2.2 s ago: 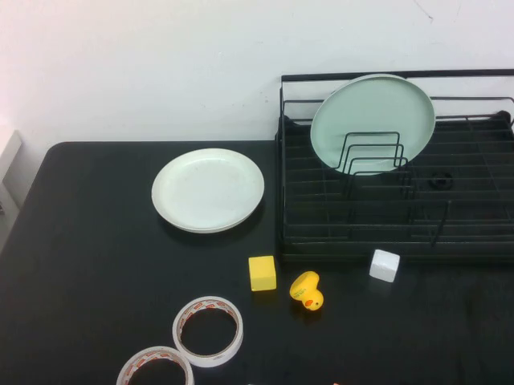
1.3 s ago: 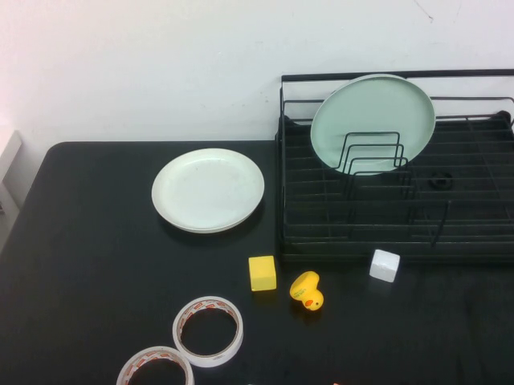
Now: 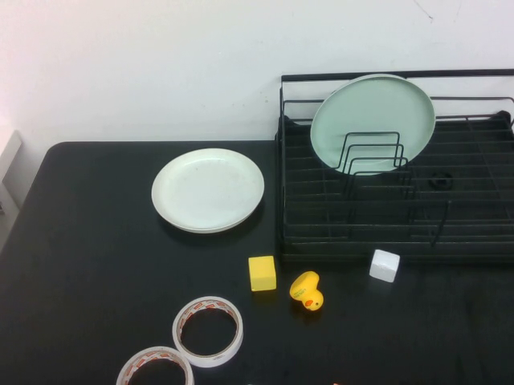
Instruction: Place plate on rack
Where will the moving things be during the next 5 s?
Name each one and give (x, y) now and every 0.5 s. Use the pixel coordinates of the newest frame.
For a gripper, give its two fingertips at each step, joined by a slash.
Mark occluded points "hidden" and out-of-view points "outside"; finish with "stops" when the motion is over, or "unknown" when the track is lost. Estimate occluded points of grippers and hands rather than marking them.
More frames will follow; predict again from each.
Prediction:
white plate: (208, 190) (208, 190) (208, 190) (208, 190) (208, 190) (208, 190) (208, 190) (217, 190) (217, 187) (218, 180) (235, 170)
robot's left gripper: outside outside (39, 201)/(40, 201) (99, 178)/(119, 179) (131, 188)/(147, 185) (147, 211)/(169, 205) (160, 212)/(180, 202) (170, 210)/(174, 208) (177, 204)/(178, 204) (160, 194)/(161, 194) (136, 102)/(137, 102)

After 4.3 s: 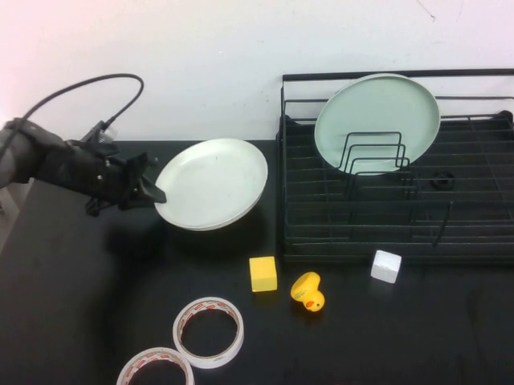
white plate: (211, 184) (228, 174) (245, 164) (262, 154) (299, 178) (312, 180) (314, 176) (322, 163) (353, 113) (359, 91) (362, 102)
robot's left gripper: (162, 197)/(162, 197) (150, 141)/(150, 141) (140, 100)/(140, 100) (167, 134)/(167, 134) (203, 153)/(203, 153) (211, 153)/(211, 153) (212, 154)/(213, 154) (190, 143)/(223, 152) (109, 105)/(124, 110) (75, 274)/(75, 274) (55, 307)/(55, 307)
robot's right gripper: outside outside outside (504, 236)/outside (457, 132)/(478, 107) (376, 152)/(393, 123) (365, 143)/(369, 139) (366, 139)/(371, 133) (388, 88)/(393, 78) (383, 52)/(387, 40) (400, 59)/(403, 50)

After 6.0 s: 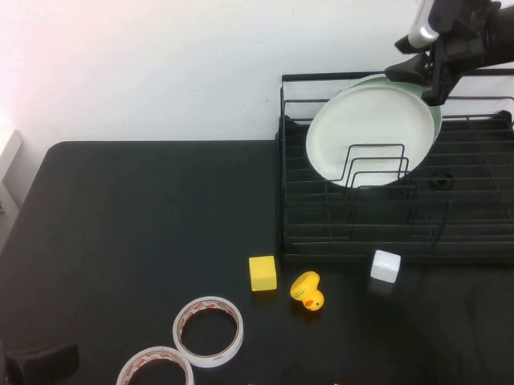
robot's left gripper: (66, 353)/(66, 353) (41, 366)/(41, 366) outside outside outside stops
robot's right gripper: (389, 76)/(399, 52) (415, 8)/outside outside outside outside outside outside outside outside outside outside

